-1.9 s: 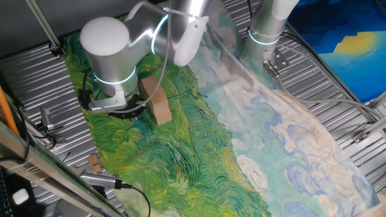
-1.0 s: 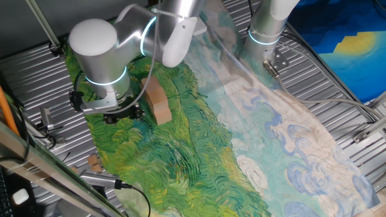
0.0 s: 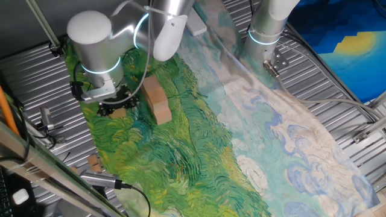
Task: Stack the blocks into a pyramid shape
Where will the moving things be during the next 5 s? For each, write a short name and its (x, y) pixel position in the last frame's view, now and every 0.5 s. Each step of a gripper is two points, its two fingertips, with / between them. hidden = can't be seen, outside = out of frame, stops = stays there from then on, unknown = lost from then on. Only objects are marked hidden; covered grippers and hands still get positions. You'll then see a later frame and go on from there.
gripper: (131, 110)/(111, 117) (131, 110)/(111, 117) (132, 110)/(111, 115) (132, 111)/(110, 115) (132, 112)/(111, 114) (132, 113)/(111, 116) (129, 110)/(109, 114) (128, 106)/(108, 110) (128, 106)/(109, 109) (123, 107)/(108, 109) (120, 105)/(105, 108)

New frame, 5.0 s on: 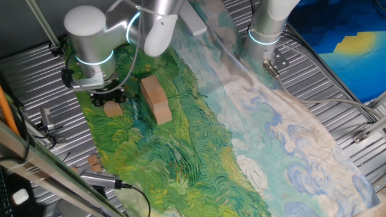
small wooden cube: (113, 108) (115, 105) (127, 96) (140, 86) (148, 85) (151, 84) (153, 84) (152, 86) stops
gripper: (120, 105)/(105, 108) (123, 100)/(108, 103) (135, 89)/(119, 92) (148, 81)/(132, 85) (155, 81)/(140, 85) (159, 81)/(144, 85) (159, 82)/(144, 86) (159, 84)/(144, 88) stops

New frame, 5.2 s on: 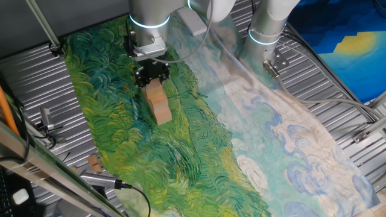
gripper: (160, 85)/(146, 89) (160, 85)/(146, 89) (161, 84)/(147, 89) (161, 84)/(147, 89) (161, 85)/(146, 89) (166, 80)/(142, 88) (162, 77)/(135, 85) (152, 84)/(125, 90) (134, 101)/(121, 104) (116, 110)/(116, 110) (108, 108)/(108, 108)

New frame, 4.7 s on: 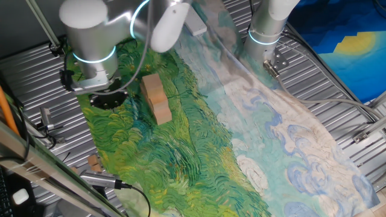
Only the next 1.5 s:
gripper: (112, 110)/(112, 110) (107, 106)/(107, 106) (105, 100)/(105, 100) (105, 96)/(105, 96)

